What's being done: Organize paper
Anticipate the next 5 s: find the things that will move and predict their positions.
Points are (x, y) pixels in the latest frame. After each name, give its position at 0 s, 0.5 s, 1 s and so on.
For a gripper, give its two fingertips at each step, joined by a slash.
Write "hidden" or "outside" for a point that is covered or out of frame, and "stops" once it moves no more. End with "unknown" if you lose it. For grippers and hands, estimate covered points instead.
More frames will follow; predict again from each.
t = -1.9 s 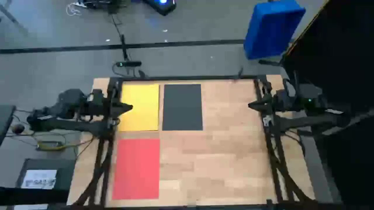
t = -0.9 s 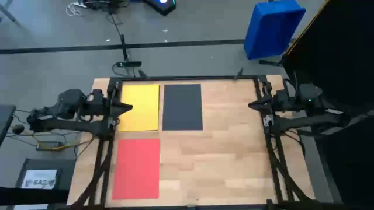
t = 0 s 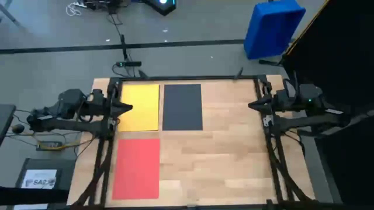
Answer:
robot's left gripper: (134, 108)/(134, 108) (134, 108)/(134, 108) (133, 106)/(133, 106) (135, 104)/(135, 104) (157, 106)/(157, 107) (160, 115)/(160, 116) (170, 120)/(172, 126) (174, 114)/(176, 122) (176, 116)/(177, 124) stops

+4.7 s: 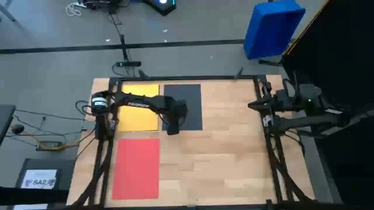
robot's left gripper: (175, 118)/(176, 125) (172, 117)/(174, 125) (172, 120)/(173, 126) (173, 121)/(173, 125) (167, 126)/(167, 131) (165, 124)/(165, 132) (165, 125)/(165, 131) (165, 127)/(166, 131) (165, 128)/(165, 132) (165, 132)/(165, 135) (169, 133)/(170, 136)
robot's right gripper: (247, 106)/(247, 106) (247, 106)/(247, 106) (247, 106)/(247, 106) (247, 106)/(247, 106) (247, 106)/(247, 106) (247, 106)/(247, 106) (247, 106)/(247, 106) (247, 106)/(247, 106) (248, 105)/(248, 105) (254, 98)/(254, 97) (213, 117)/(213, 117)

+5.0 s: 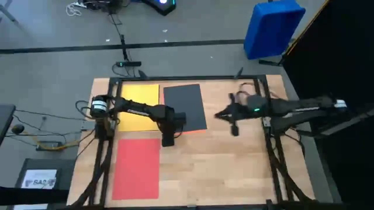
robot's left gripper: (169, 133)/(170, 136) (173, 129)/(173, 133) (175, 126)/(175, 130) (176, 124)/(176, 130) stops
robot's right gripper: (213, 117)/(213, 117) (203, 127)/(203, 124) (206, 123)/(206, 119) (208, 120)/(209, 117) (208, 119)/(210, 116) (209, 120)/(212, 117) (206, 125)/(209, 122) (200, 125)/(203, 123) (196, 123)/(198, 121) (193, 123)/(194, 120) (193, 125)/(194, 122)

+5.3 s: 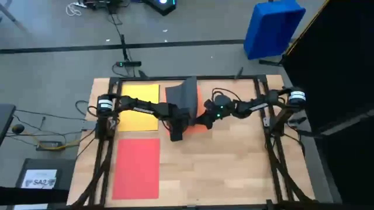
robot's left gripper: (178, 125)/(179, 132) (180, 125)/(181, 131) (180, 125)/(181, 131) (181, 125)/(181, 131) (181, 125)/(181, 131) (178, 125)/(179, 131) (176, 126)/(177, 132) (176, 126)/(177, 132) (176, 123)/(176, 129) (179, 116)/(180, 123) (181, 120)/(183, 126)
robot's right gripper: (195, 122)/(196, 119) (195, 119)/(196, 118) (195, 117)/(195, 117) (195, 110)/(196, 109) (193, 109)/(193, 108) (193, 114)/(193, 114) (193, 114)/(193, 114) (193, 113)/(193, 113) (192, 111)/(192, 111) stops

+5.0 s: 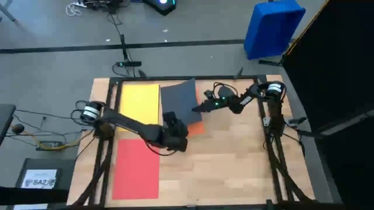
black paper sheet: (181, 105) (181, 105) (181, 105) (180, 106) (180, 108) (184, 109) (192, 111) (201, 112) (211, 113) (220, 113) (227, 110)
robot's left gripper: (181, 120)/(183, 126) (180, 118)/(183, 124) (181, 118)/(183, 124) (179, 115)/(180, 117) (184, 113)/(184, 113) (187, 111)/(187, 111) (194, 113)/(194, 113) (205, 121)/(205, 121) (205, 125)/(205, 125) (208, 130)/(208, 130) (212, 134)/(212, 134)
robot's right gripper: (192, 109)/(192, 109) (192, 109)/(192, 109) (192, 109)/(192, 109) (192, 110)/(192, 110) (192, 110)/(192, 110) (195, 107)/(195, 107) (206, 111)/(206, 111) (221, 118)/(221, 118) (232, 124)/(233, 124) (240, 138)/(243, 136) (233, 123)/(236, 118)

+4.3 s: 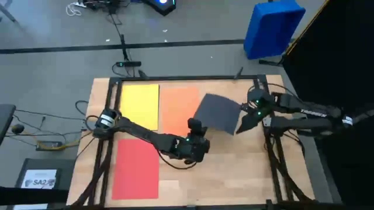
black paper sheet: (217, 114) (224, 111) (231, 108) (237, 106) stops
robot's left gripper: (206, 127)/(206, 127) (210, 132)/(210, 132) (213, 136)/(213, 136) (209, 133)/(209, 133) (196, 125)/(196, 125) (188, 124)/(188, 124) (188, 124)/(188, 124) (179, 123)/(180, 124) (174, 123)/(176, 132) (172, 126)/(173, 135) (168, 118)/(170, 127)
robot's right gripper: (237, 134)/(239, 133) (235, 131)/(238, 127) (231, 120)/(236, 116) (234, 109)/(238, 107) (235, 107)/(240, 105) (234, 109)/(239, 107) (232, 106)/(236, 104) (213, 103)/(216, 100) (206, 108)/(208, 104) (202, 114)/(204, 111) (200, 112)/(203, 109)

